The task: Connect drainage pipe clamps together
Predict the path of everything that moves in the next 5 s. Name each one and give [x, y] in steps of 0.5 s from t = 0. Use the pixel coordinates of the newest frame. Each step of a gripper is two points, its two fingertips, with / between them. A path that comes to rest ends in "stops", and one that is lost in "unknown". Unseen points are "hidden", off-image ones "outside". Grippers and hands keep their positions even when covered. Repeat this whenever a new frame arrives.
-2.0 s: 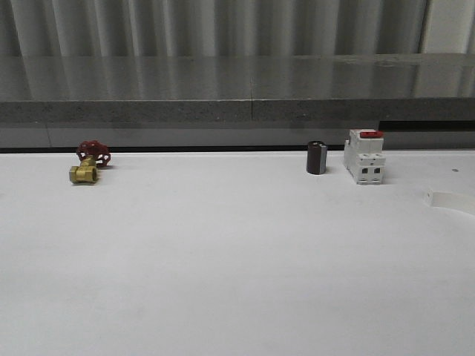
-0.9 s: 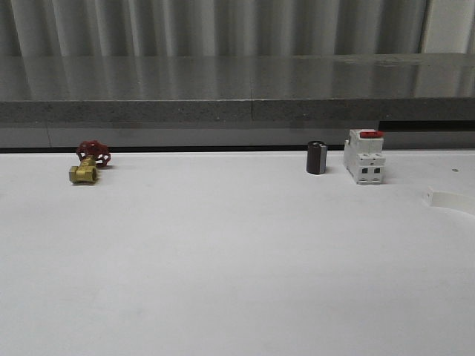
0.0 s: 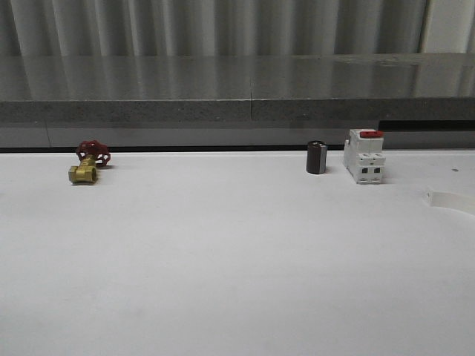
white half-ring pipe clamp: hidden hidden hidden hidden hidden [158, 159] [173, 188] [184, 215] [183, 223] stops
robot's left gripper: outside outside outside outside outside [85, 148]/[97, 144] [151, 215]/[162, 213] [154, 224]/[170, 220] [141, 218]/[189, 208] [58, 97]/[110, 93] outside

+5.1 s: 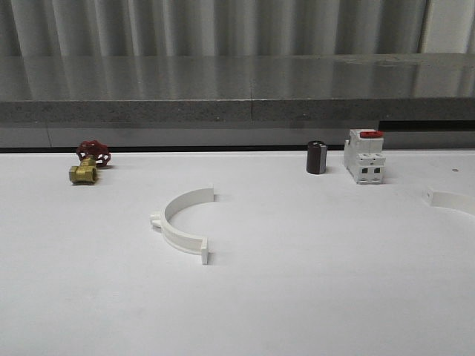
white half-ring pipe clamp: [471, 212] [471, 212] [471, 212] [471, 212] [471, 212] [471, 212] [460, 209] [406, 192] [352, 176] [290, 195] [262, 213]
robot's right gripper: outside outside outside outside outside outside outside outside [415, 193]/[434, 195] [307, 195]/[324, 197] [271, 202]/[288, 202]

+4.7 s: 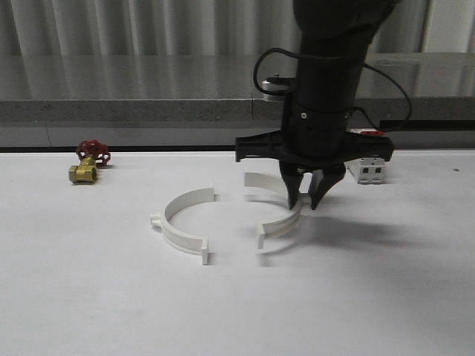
white half-ring pipe clamp: [278, 208] [252, 216] [244, 219] stops
robot's right gripper: [293, 204]/[310, 205] [265, 206]/[281, 206] [259, 217]/[275, 218] [258, 216]/[274, 217] [250, 214]/[281, 217] [269, 101]/[301, 103] outside outside outside outside outside

